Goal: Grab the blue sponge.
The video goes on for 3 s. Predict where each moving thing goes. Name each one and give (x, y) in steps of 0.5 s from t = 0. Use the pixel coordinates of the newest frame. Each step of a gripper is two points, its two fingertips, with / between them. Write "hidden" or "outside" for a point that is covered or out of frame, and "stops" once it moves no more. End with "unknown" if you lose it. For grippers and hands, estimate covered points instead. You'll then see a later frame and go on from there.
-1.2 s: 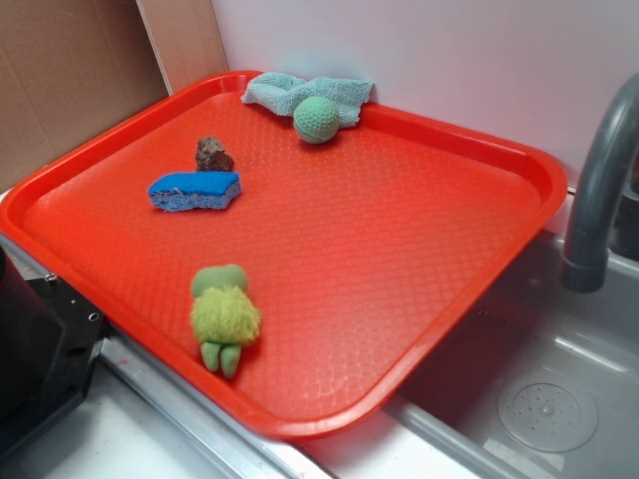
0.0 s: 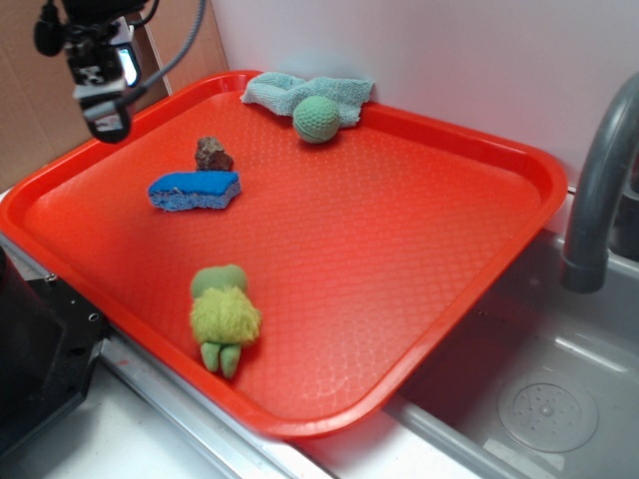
blue sponge: (195, 191) (195, 191) (195, 191) (195, 191) (195, 191) (193, 189) (102, 117)
brown rock: (213, 157) (213, 157) (213, 157) (219, 157) (260, 158) (266, 158) (268, 159)
robot's right gripper: (131, 85)/(132, 125) (135, 82)/(127, 124) (153, 98)/(138, 148) (188, 154)/(168, 195) (234, 176)/(214, 222) (241, 183)/(226, 217) (160, 120)/(146, 146)

